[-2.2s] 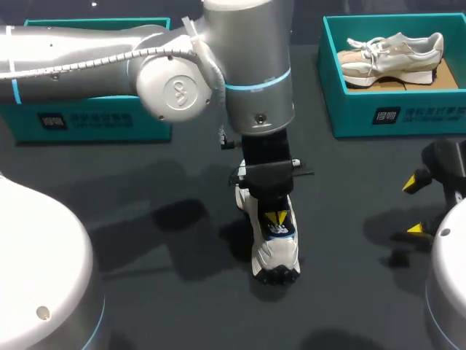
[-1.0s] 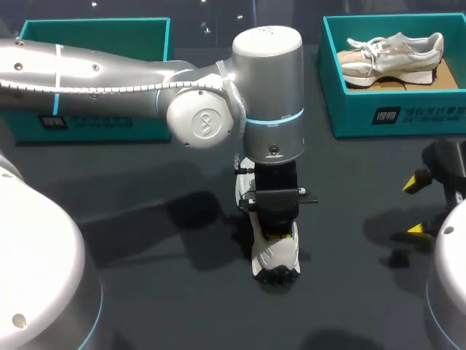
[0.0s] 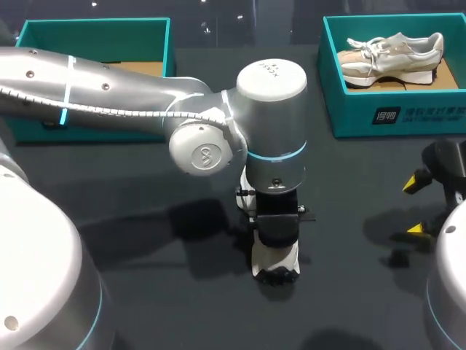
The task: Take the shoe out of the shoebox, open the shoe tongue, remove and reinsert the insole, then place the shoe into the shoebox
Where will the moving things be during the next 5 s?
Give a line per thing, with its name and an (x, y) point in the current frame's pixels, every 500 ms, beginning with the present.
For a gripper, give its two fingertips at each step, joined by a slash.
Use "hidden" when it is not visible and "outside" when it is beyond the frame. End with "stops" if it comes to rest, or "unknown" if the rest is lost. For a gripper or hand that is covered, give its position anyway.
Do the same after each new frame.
robot's left gripper: (279, 255)/(279, 255) (282, 259)/(282, 259) (281, 250)/(280, 250) (291, 246)/(291, 246) (289, 261)/(289, 261) (284, 253)/(284, 253) (287, 241)/(287, 241) (280, 229)/(280, 229) (284, 226)/(278, 227) (283, 222)/(268, 225) (293, 217)/(254, 225)

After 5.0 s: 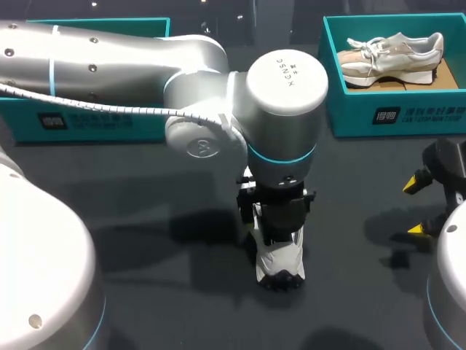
robot's left gripper: (293, 217)/(254, 225) (297, 210)/(256, 219) (286, 196)/(253, 204) (276, 173)/(258, 179) (274, 190)/(265, 192) (278, 219)/(268, 221) (282, 215)/(271, 218) (286, 224)/(273, 227) (292, 204)/(255, 225) (291, 205)/(257, 234) (278, 201)/(263, 241)

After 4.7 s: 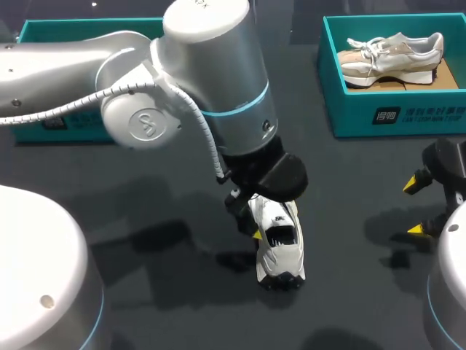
white sneaker with black logo: (274, 226) (274, 226) (274, 226) (274, 226) (274, 226) (274, 226) (274, 226) (273, 222) (271, 206) (259, 155) (233, 115)
robot's left gripper: (285, 203)/(259, 237) (276, 207)/(266, 248) (278, 223)/(273, 265) (282, 238)/(283, 280) (285, 249)/(290, 290) (285, 253)/(291, 292) (283, 261)/(286, 287) (283, 272)/(284, 281) (284, 265)/(285, 271) (270, 205)/(270, 211) (230, 133)/(229, 138)

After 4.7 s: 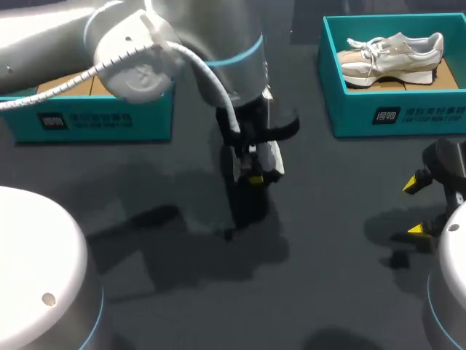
white sneaker with black logo: (252, 132) (220, 103) (195, 80) (191, 77) (167, 55) (144, 34) (114, 23) (83, 12) (52, 8) (37, 11) (31, 14)
robot's left gripper: (256, 174)/(256, 180) (210, 107)/(210, 112) (191, 110)/(189, 113) (192, 108)/(190, 111) (181, 87)/(179, 91) (131, 59)/(129, 63) (105, 41)/(103, 45) (77, 33)/(74, 36) (25, 23)/(22, 27) (18, 24)/(15, 27) outside

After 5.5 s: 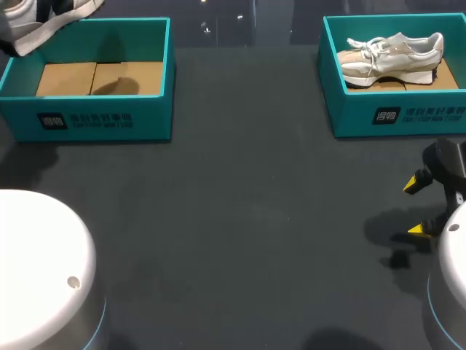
white sneaker with black logo: (42, 17) (58, 19) (66, 34) (74, 49) (82, 64) (86, 74) (90, 84) (94, 93) stops
robot's left gripper: outside outside outside outside (14, 65)/(8, 64) (22, 83)/(15, 81) (29, 95)/(23, 93) (36, 101)/(30, 100) (39, 106)/(33, 104) (48, 106)/(27, 102) (54, 85)/(18, 82)

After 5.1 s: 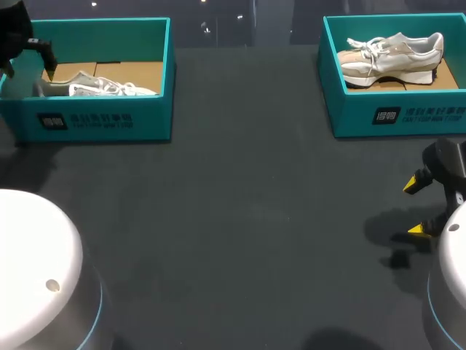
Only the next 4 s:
robot's left gripper: (50, 79)/(13, 77) (21, 55)/outside (15, 53)/outside stops
robot's right gripper: (411, 235)/(407, 198) (411, 235)/(407, 198) (411, 235)/(407, 198) (414, 197)/(421, 166) (419, 107)/(443, 90) (413, 94)/(446, 83) (420, 79)/(455, 69) (431, 36)/outside (427, 25)/(463, 21)

